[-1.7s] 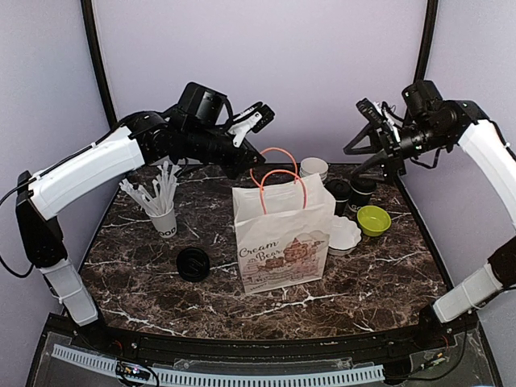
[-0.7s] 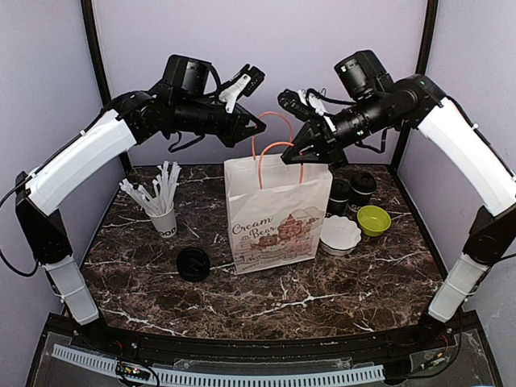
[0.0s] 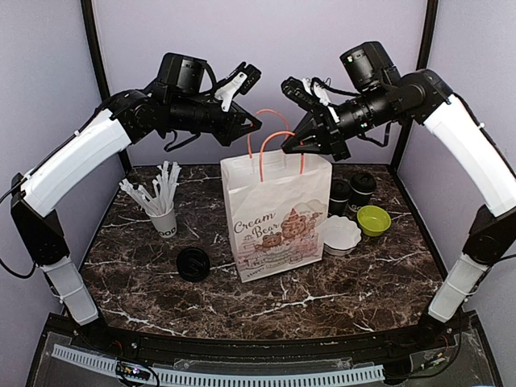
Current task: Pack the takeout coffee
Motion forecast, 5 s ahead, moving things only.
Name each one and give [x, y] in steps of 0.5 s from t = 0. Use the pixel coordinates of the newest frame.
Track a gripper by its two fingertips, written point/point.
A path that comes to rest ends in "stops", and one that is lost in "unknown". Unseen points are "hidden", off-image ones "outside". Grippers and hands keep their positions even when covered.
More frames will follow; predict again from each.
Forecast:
white paper bag with orange handles: [277, 215] [273, 219] [269, 223] stops
robot's left gripper: [260, 126]/[260, 126] [248, 118]/[269, 137] [205, 123]/[228, 143] [195, 152]/[219, 173] [206, 147]/[228, 168] [208, 149]/[229, 170] [209, 152]/[230, 173] stops
robot's right gripper: [284, 150]/[284, 149] [296, 180]/[291, 147] [331, 176]/[333, 150] [353, 187]/[363, 173] [343, 180]/[356, 163] [337, 189]/[347, 172] [337, 194]/[347, 178] [337, 194]/[344, 182] [335, 195]/[343, 181] stops

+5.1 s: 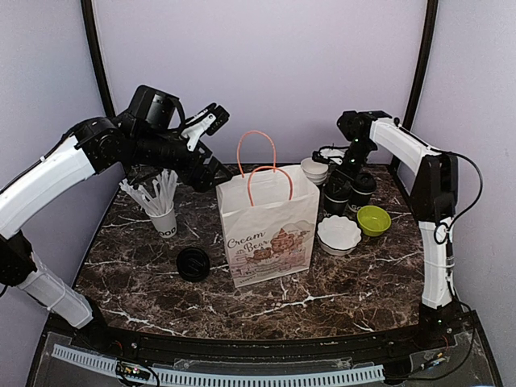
black lidded coffee cup: [337, 198] [336, 194] [349, 209] [360, 243] [355, 263] [356, 268] [352, 256] [350, 225] [346, 151] [301, 155] [292, 197]
robot's left gripper: [211, 155]/[231, 177] [212, 157]/[232, 179] [219, 155]/[240, 176] [217, 137]/[239, 159] [214, 137]/[236, 160] [215, 137]/[236, 160] [225, 140]/[245, 164] [241, 147]/[254, 162] [232, 167]/[247, 186] [235, 179]/[238, 184] [240, 173]/[243, 178]
robot's right gripper: [332, 196]/[342, 180] [334, 195]/[342, 183] [349, 173]/[356, 156] [373, 252]/[367, 228] [363, 267]/[357, 244] [363, 273]/[356, 248] [362, 266]/[355, 245] [360, 226]/[354, 202] [358, 154]/[360, 129] [316, 159]/[313, 131] [301, 196]/[294, 166]

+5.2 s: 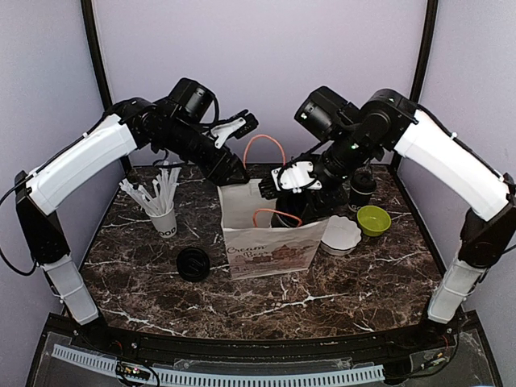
white paper bag with orange handles: [271, 229] [283, 244] [286, 262] [286, 272] [286, 269] [288, 276] [289, 274] stops
black lidded coffee cup: [289, 214] [297, 254] [297, 255] hidden [300, 260] [302, 265] [299, 260] stops
brown cardboard cup carrier: hidden [264, 255] [271, 256] [277, 259] [277, 261] [281, 267] [279, 265] [279, 267] [279, 268] [281, 270] [283, 270]
robot's left gripper: [237, 167]/[248, 180] [216, 121]/[233, 138] [233, 162]/[251, 178] [246, 190]/[260, 204] [259, 206]/[271, 221] [272, 220]/[282, 238] stops
robot's right gripper: [302, 221]/[292, 192] [310, 259]/[296, 228] [317, 270]/[304, 241] [326, 277]/[311, 249] [311, 273]/[299, 245] [319, 278]/[307, 251] [311, 274]/[301, 246] [312, 276]/[301, 250] [310, 273]/[300, 247] [307, 275]/[297, 248] [310, 276]/[302, 251]

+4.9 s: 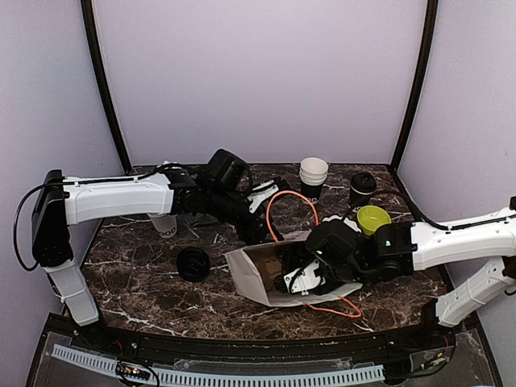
white paper bag with orange handles: [290, 270] [290, 271] [284, 256] [276, 257] [276, 257] [273, 257] [272, 259] [275, 260] [280, 262] [282, 263] [277, 249]
robot's left gripper: [272, 222]/[281, 241] [266, 217]/[276, 234] [258, 213]/[269, 229] [253, 206]/[264, 222] [251, 204]/[263, 220] [250, 203]/[262, 219] [247, 202]/[260, 218] [228, 174]/[245, 192] [208, 165]/[223, 184] [239, 175]/[248, 187] [264, 159]/[264, 159]
robot's right gripper: [309, 275]/[301, 249] [309, 277]/[299, 252] [301, 273]/[290, 247] [297, 276]/[286, 253] [300, 278]/[290, 255] [296, 276]/[287, 254] [296, 277]/[287, 255] [301, 280]/[289, 252] [295, 269]/[282, 235] [295, 252]/[281, 215] [311, 189]/[304, 147]

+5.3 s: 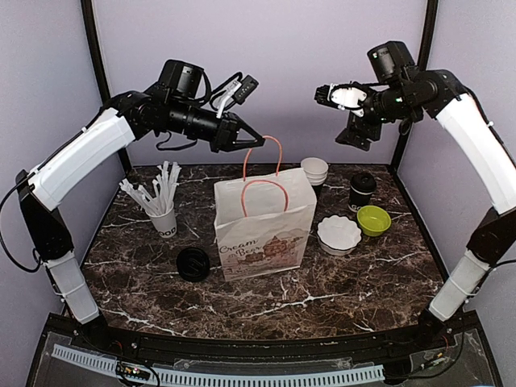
white paper bag with orange handles: [264, 223] [270, 234] [277, 251] [282, 272] [282, 267] [269, 235] [259, 226] stops
black lidded coffee cup: hidden hidden [286, 249] [290, 259] [291, 259] [282, 243] hidden hidden hidden hidden hidden
black lidded coffee cup: [362, 192] [362, 192] [362, 192] [362, 192] [362, 192] [362, 192] [362, 192] [363, 191] [361, 203] [349, 241] [309, 272]
robot's left gripper: [263, 143]/[263, 143] [273, 191]/[273, 191] [288, 229]/[288, 230] [291, 232]/[291, 233] [287, 188]/[287, 188] [268, 160]/[269, 161] [246, 138]/[263, 152] [223, 112]/[245, 127] [208, 100]/[235, 116] [197, 94]/[227, 113] [204, 140]/[225, 160]
robot's right gripper: [337, 141]/[344, 107] [337, 157]/[345, 125] [336, 163]/[343, 131] [339, 176]/[344, 144] [353, 173]/[365, 147] [362, 182]/[378, 168] [359, 183]/[374, 172] [359, 184]/[370, 176] [363, 175]/[375, 167] [359, 245]/[358, 223] [313, 277]/[302, 250]

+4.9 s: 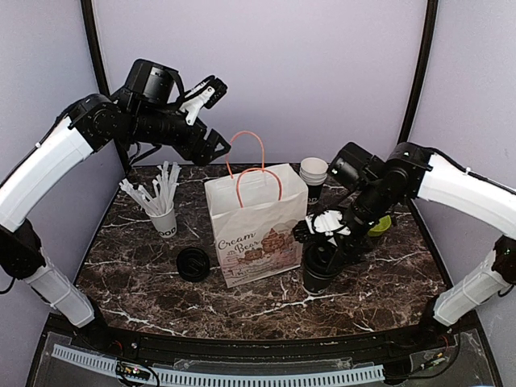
white paper bag with orange handles: [256, 225] [256, 225] [256, 225] [259, 225] [272, 225] [273, 225] [272, 224] [271, 223] [268, 222] stops
black lidded coffee cup: [321, 267] [257, 293] [254, 292] [254, 292] [258, 293] [259, 293] stops
robot's left gripper: [205, 130]/[229, 149] [181, 173]/[198, 193] [180, 202]/[194, 224] [214, 231]/[220, 266] [243, 259]/[244, 294] [227, 255]/[229, 287] [254, 283]/[250, 316] [265, 272]/[263, 309] [261, 268]/[260, 304] [258, 261]/[260, 297] [260, 259]/[265, 294]
robot's right gripper: [329, 271]/[318, 245] [262, 301]/[250, 276] [264, 308]/[246, 273] [306, 275]/[290, 236] [345, 241]/[343, 205] [337, 237]/[336, 204] [329, 230]/[331, 199] [329, 229]/[331, 199] [327, 231]/[329, 201] stops

